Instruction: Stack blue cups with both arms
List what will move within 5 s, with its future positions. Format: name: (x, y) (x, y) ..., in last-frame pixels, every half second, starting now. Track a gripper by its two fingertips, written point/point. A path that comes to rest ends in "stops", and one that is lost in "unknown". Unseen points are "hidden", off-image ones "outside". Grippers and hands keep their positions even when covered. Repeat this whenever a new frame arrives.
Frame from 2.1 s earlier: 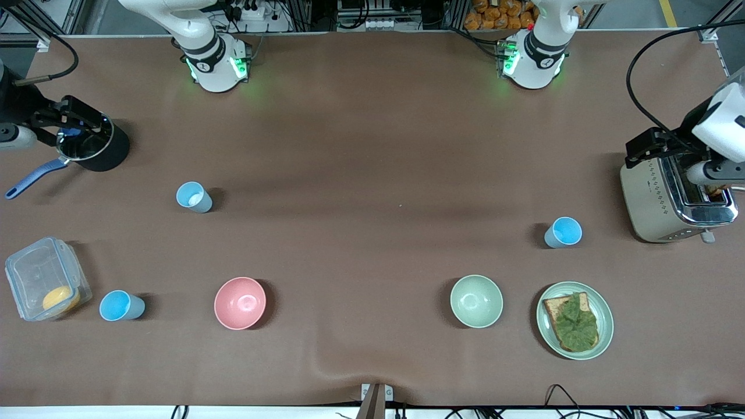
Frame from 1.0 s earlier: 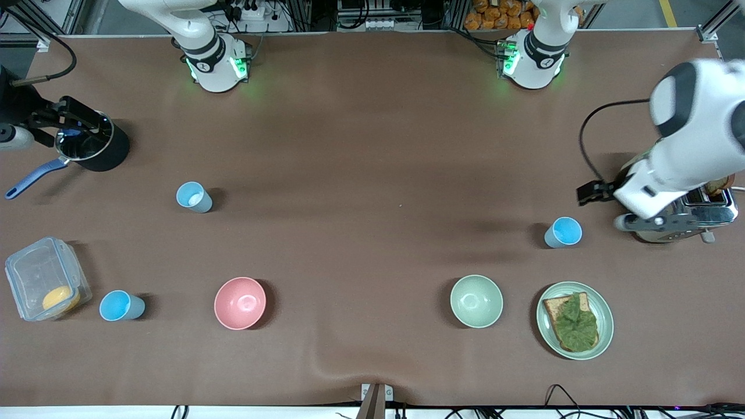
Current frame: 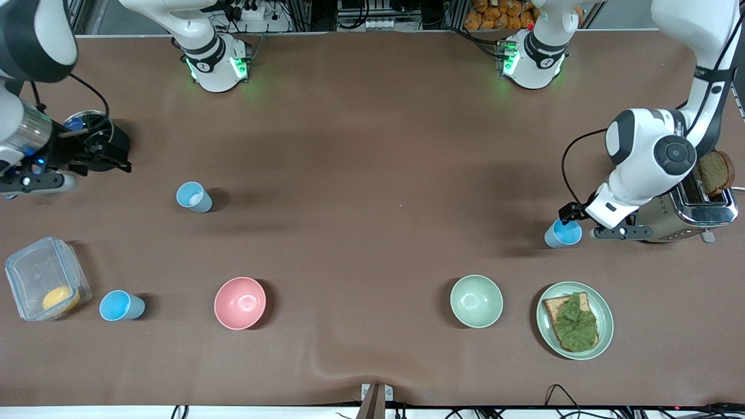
pale blue cup: (193, 197) (193, 197) (193, 197) (193, 197) (193, 197) (194, 197) (199, 198) (212, 200) (263, 196) (301, 196) (335, 196)
bright blue cup: (563, 233) (563, 233) (562, 233) (560, 234) (559, 234) (552, 225) (559, 220) (556, 217) (559, 212) (558, 207) (555, 201)
robot's left gripper: (565, 223)/(599, 222) (562, 230)/(594, 230) (561, 233)/(592, 233) (566, 235)/(574, 235) (570, 238)/(571, 238) (564, 231)/(565, 231) (573, 226)/(574, 226) (570, 224)/(571, 225) (574, 219)/(575, 220) (591, 210)/(592, 211) (595, 201)/(596, 202)
robot's right gripper: (89, 172)/(129, 168) (122, 182)/(157, 179) (141, 194)/(174, 193) (146, 199)/(176, 197) (151, 196)/(181, 194) (169, 197)/(188, 196) (184, 197)/(185, 197) (194, 204)/(195, 204) (247, 199)/(247, 199) (322, 183)/(323, 183) (361, 187)/(362, 187)

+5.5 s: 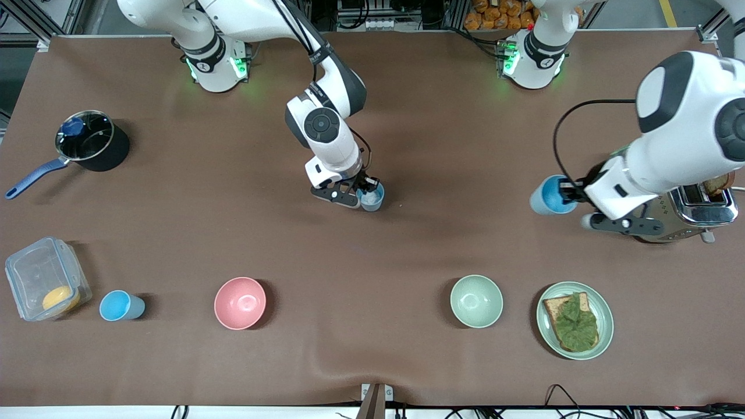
bright blue cup: (553, 196) (488, 182) (425, 177) (380, 174) (367, 180) (368, 187) stops
robot's left gripper: (564, 201)/(566, 201) (500, 185)/(502, 185) (435, 181)/(437, 181) (385, 176)/(386, 176) (376, 178)/(378, 178) (379, 184)/(380, 184) (376, 193)/(387, 191) (450, 231)/(488, 219) (557, 214)/(602, 209) (609, 172)/(657, 166) (620, 167)/(667, 161)
robot's right gripper: (357, 189)/(366, 191) (331, 192)/(357, 200) (256, 198)/(290, 204) (162, 195)/(197, 199) (95, 165)/(134, 167) (61, 160)/(103, 159) (42, 160)/(84, 161) (43, 160)/(85, 161) (32, 160)/(78, 160) stops

